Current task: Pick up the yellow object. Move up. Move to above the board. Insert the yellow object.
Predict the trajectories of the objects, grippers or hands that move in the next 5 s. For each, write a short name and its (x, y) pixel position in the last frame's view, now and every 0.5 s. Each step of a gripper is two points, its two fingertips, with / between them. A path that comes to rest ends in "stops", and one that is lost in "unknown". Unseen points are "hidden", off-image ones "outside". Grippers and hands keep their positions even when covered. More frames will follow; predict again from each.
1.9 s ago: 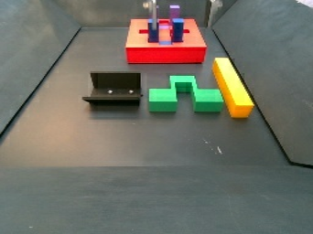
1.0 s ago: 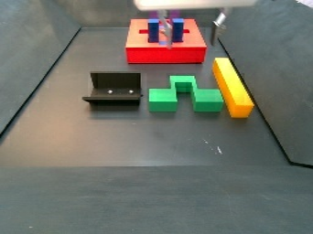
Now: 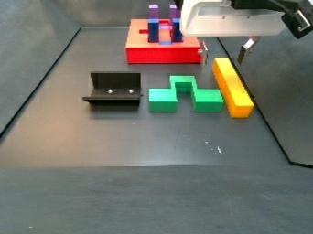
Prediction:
gripper: (203, 63)/(237, 63) (206, 68)/(240, 67) (210, 72)/(243, 71) (212, 75)/(245, 73) (212, 79)/(244, 77) (212, 81)/(245, 79) (211, 82)/(243, 80) (212, 84)/(244, 81) (220, 84)/(234, 83) stops

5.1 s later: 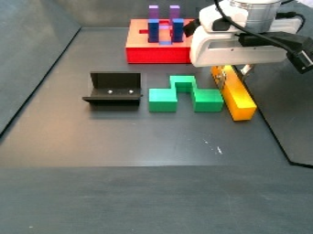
yellow rectangular bar: (231, 87) (245, 54) (258, 21) (270, 0) hidden hidden hidden hidden hidden hidden hidden
gripper: (221, 86)/(235, 85) (223, 77)/(238, 76) (236, 35)/(254, 34) outside outside outside outside outside outside outside outside

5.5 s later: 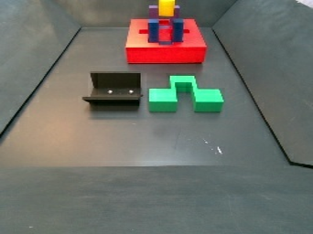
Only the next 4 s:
yellow rectangular bar: (166, 2) (167, 1) (164, 8) (164, 10) (167, 9) (164, 15) (164, 23) (164, 28) (165, 28)
gripper: outside outside (157, 2)/(169, 3) (157, 7)/(169, 8) (160, 7)/(172, 7) (156, 14)/(168, 14) (157, 22)/(168, 22) (157, 27)/(168, 27) (158, 27)/(169, 28)

